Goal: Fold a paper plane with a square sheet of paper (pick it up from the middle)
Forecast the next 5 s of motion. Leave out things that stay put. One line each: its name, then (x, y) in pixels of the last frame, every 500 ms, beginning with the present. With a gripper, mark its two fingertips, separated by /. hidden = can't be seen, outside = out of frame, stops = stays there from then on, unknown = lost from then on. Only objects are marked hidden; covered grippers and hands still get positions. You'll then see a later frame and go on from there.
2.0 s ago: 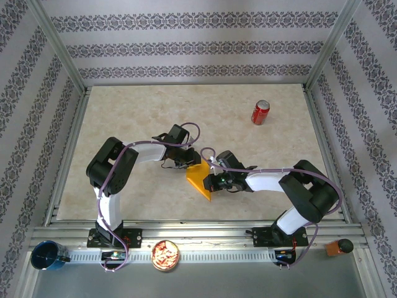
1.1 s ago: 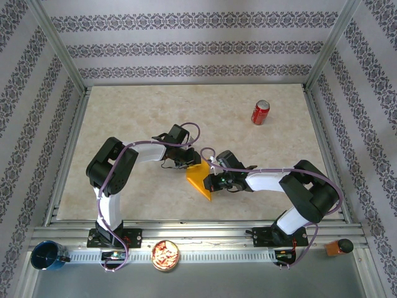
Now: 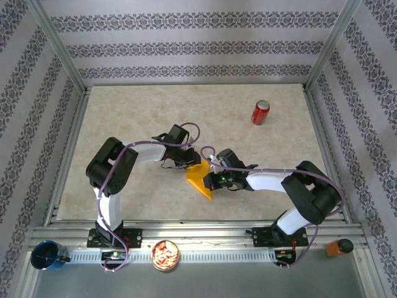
robot's left gripper: (197, 165)/(200, 164) (197, 165)/(200, 164) (196, 165)/(200, 163) (191, 165)/(191, 164) (199, 178)/(199, 178) (199, 181)/(199, 181) stops
robot's right gripper: (204, 183)/(204, 183) (204, 184)/(204, 184) (204, 184)/(204, 184) (204, 184)/(204, 184) (204, 183)/(204, 183) (204, 183)/(204, 183) (204, 183)/(204, 183) (207, 172)/(211, 172) (198, 188)/(198, 188) (199, 191)/(200, 191) (202, 195)/(202, 195)

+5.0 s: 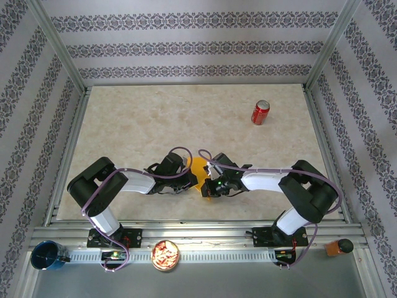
robot's left gripper: (198, 183)/(198, 183) (198, 183)/(198, 183) (198, 183)/(198, 183) (198, 183)/(198, 183) (198, 183)/(198, 183) (198, 182)/(198, 181) (200, 182)/(200, 182) (193, 179)/(193, 179) (184, 172)/(185, 172) (191, 174)/(191, 174) (191, 178)/(192, 178)

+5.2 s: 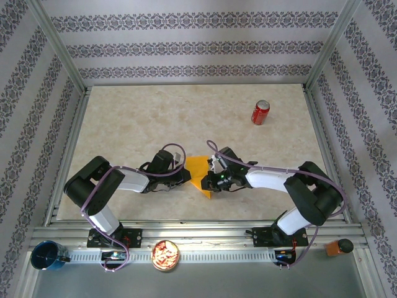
robot's right gripper: (201, 188)/(203, 188) (198, 188)/(200, 189) (193, 183)/(194, 183) (195, 186)/(196, 187) (199, 186)/(201, 187) (202, 190)/(203, 190) (203, 188)/(204, 189) (199, 187)/(200, 188) (200, 189)/(201, 189) (198, 190)/(199, 190) (210, 199)/(212, 200)

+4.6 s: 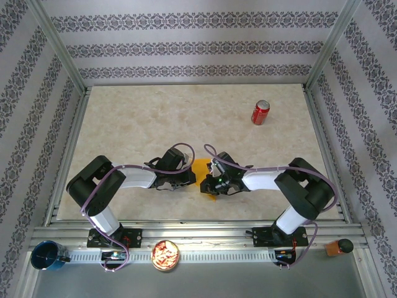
robot's left gripper: (195, 181)/(195, 181) (195, 181)/(195, 181) (195, 181)/(195, 181) (195, 181)/(195, 181) (200, 179)/(201, 179) (194, 182)/(195, 181) (182, 177)/(184, 177) (180, 172)/(184, 171) (181, 177)/(185, 174) (181, 176)/(188, 171) (185, 173)/(192, 168)
robot's right gripper: (200, 191)/(201, 191) (213, 201)/(215, 201) (211, 184)/(213, 185) (211, 191)/(212, 191) (211, 191)/(211, 191) (210, 191)/(211, 191) (209, 190)/(210, 191) (211, 180)/(215, 181) (210, 179)/(212, 179) (209, 176)/(209, 176) (210, 175)/(210, 175)

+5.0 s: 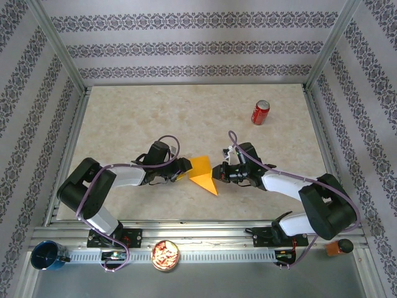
folded orange paper: (200, 173) (200, 173) (201, 173) (200, 172) (193, 169) (189, 169) (188, 169) (187, 169) (185, 171) (181, 173) (179, 175)
robot's left gripper: (185, 173)/(192, 168) (188, 172)/(194, 167) (191, 170)/(194, 167) (192, 167)/(192, 167) (186, 161)/(186, 161) (185, 162)/(185, 162) (185, 162)/(185, 162) (185, 162)/(185, 162) (182, 163)/(186, 159) (171, 163)/(177, 156) (171, 167)/(177, 160)
robot's right gripper: (210, 175)/(210, 175) (210, 174)/(211, 174) (211, 174)/(211, 174) (213, 175)/(217, 177) (208, 188)/(215, 183) (199, 185)/(203, 179) (200, 184)/(203, 180) (200, 183)/(202, 181) (199, 182)/(199, 182) (196, 184)/(196, 183) (193, 185)/(194, 184)

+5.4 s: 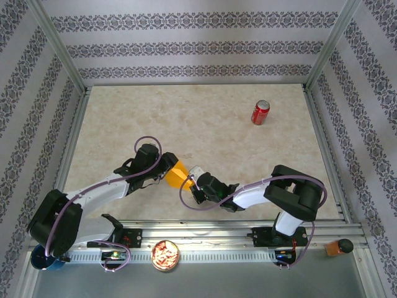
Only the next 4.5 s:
robot's left gripper: (170, 167)/(176, 160) (169, 167)/(176, 160) (181, 165)/(183, 163) stops
robot's right gripper: (192, 186)/(193, 185) (191, 182)/(192, 182) (190, 181)/(191, 181) (188, 181)/(190, 181) stops

